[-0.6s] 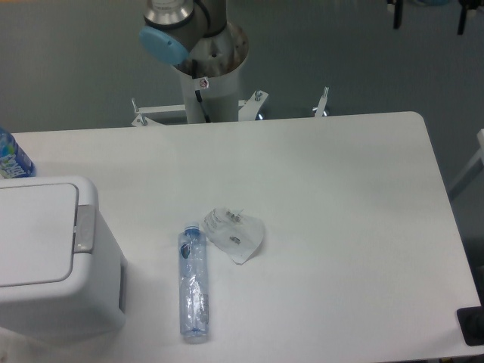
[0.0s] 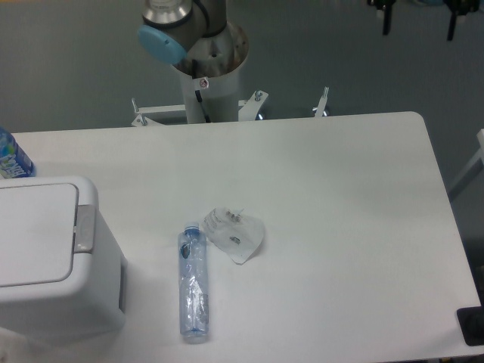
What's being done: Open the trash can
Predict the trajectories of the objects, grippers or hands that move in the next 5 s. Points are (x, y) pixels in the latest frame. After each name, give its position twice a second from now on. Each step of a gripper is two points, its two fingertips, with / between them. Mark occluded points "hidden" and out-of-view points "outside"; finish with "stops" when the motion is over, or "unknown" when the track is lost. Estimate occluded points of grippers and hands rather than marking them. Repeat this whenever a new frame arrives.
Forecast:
gripper: (454, 34)/(393, 31) (409, 69)/(348, 67) (343, 117)/(283, 117) (265, 167)/(206, 167) (214, 213)/(153, 213) (179, 219)/(118, 218) (160, 220)/(98, 218) (156, 223)/(96, 221) (154, 226)/(94, 224) (153, 226)/(92, 223) (222, 215)/(158, 223)

